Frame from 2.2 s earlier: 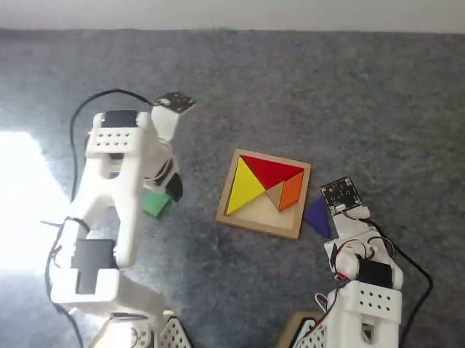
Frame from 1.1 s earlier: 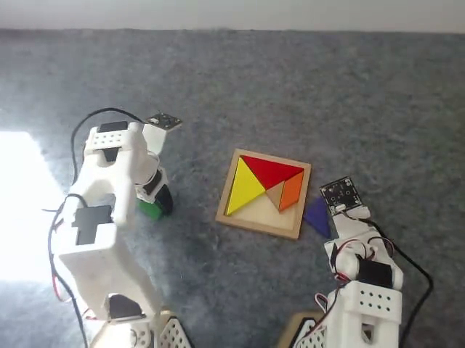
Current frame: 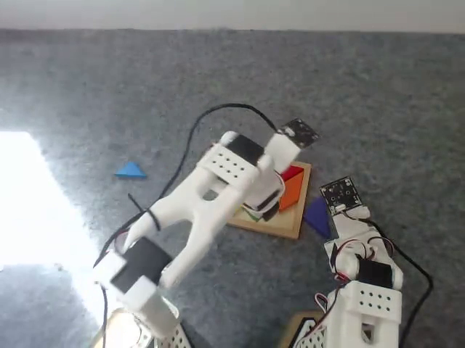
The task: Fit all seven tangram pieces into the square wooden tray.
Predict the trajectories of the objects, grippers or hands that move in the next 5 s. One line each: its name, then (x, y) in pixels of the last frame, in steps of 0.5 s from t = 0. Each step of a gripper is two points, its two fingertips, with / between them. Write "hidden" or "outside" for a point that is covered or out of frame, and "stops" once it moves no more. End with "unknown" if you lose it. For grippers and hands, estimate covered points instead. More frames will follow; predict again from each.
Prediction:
left gripper: (266, 220)/(246, 200) (269, 219)/(250, 199) (273, 219)/(253, 197) (283, 221)/(254, 193) (284, 199)/(256, 175) (274, 203)/(250, 182) (245, 159)/(217, 145) (147, 159)/(110, 154) (166, 163)/(124, 167) (146, 165)/(116, 172) (140, 164)/(114, 174)

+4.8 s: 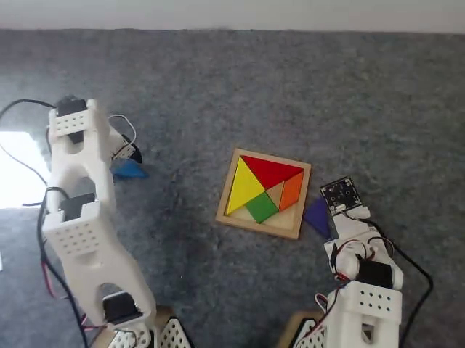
small light blue triangle: (129, 170) (130, 171) (136, 178) (146, 182) (156, 186) (158, 189) (158, 191) (158, 193) hidden hidden (145, 187)
left gripper: (141, 163)/(113, 174) (138, 165)/(116, 173) (141, 167)/(122, 174) (150, 166)/(125, 166) (159, 164)/(129, 158) (167, 177)/(139, 168) (175, 194)/(150, 182) (181, 209)/(160, 193) (180, 210)/(161, 195) (171, 204)/(152, 190) (158, 190)/(138, 177)

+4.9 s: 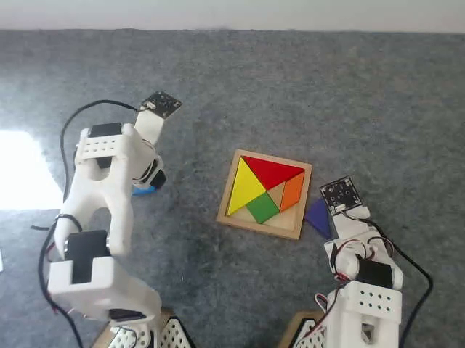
small light blue triangle: (145, 187) (145, 187) (149, 188) (153, 189) (154, 191) (153, 191) (153, 191) (140, 154) (121, 97) hidden hidden
left gripper: (158, 189)/(139, 176) (157, 196)/(137, 182) (167, 191)/(149, 181) (176, 187)/(162, 179) (164, 190)/(151, 183) (164, 196)/(145, 186) (166, 198)/(145, 187) (160, 201)/(145, 192) (155, 188)/(145, 184) (152, 145)/(138, 143) (139, 98)/(121, 99)

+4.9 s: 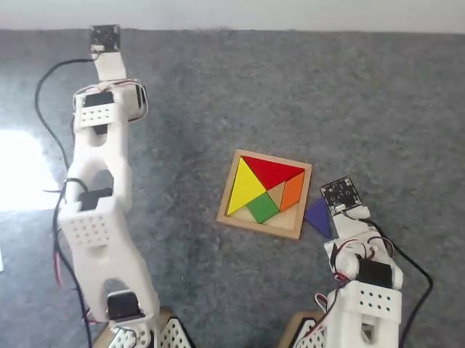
small light blue triangle: hidden hidden hidden (127, 113) (127, 113) hidden hidden (144, 135) hidden (138, 139) (135, 147)
left gripper: (141, 103)/(124, 103) (129, 78)/(113, 84) (136, 94)/(120, 98) (130, 106)/(116, 109) (116, 93)/(102, 98) (126, 100)/(112, 103) (143, 116)/(128, 116) (160, 144)/(142, 139) (166, 159)/(146, 153) (150, 130)/(132, 129) (140, 140)/(124, 139)

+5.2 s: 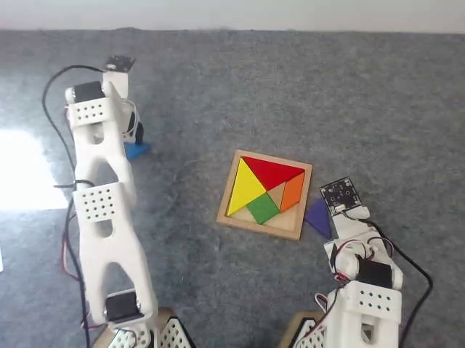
small light blue triangle: (135, 150) (139, 200) (135, 199) (135, 199) hidden hidden (135, 199) (135, 199) (135, 199) (137, 202) (138, 202)
left gripper: (139, 145)/(124, 144) (150, 201)/(133, 191) (121, 156)/(97, 149) (131, 211)/(116, 191) (145, 232)/(132, 201) (138, 222)/(125, 195) (130, 213)/(118, 188) (138, 217)/(129, 189) (141, 218)/(132, 190) (140, 216)/(133, 193) (142, 209)/(137, 192)

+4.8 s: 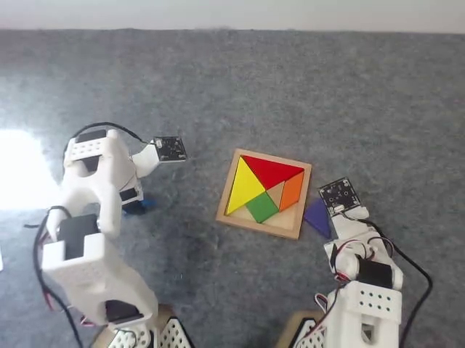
small light blue triangle: (138, 204) (137, 200) (135, 199) (135, 199) (134, 201) (150, 190) hidden hidden hidden (240, 214) (240, 214)
left gripper: (138, 214)/(133, 195) (148, 201)/(143, 187) (141, 206)/(133, 189) (138, 212)/(129, 191) (136, 210)/(129, 193) (148, 199)/(144, 183) (211, 209)/(209, 194) (247, 217)/(246, 201) (243, 220)/(243, 203) (238, 224)/(239, 204) (234, 205)/(229, 187)

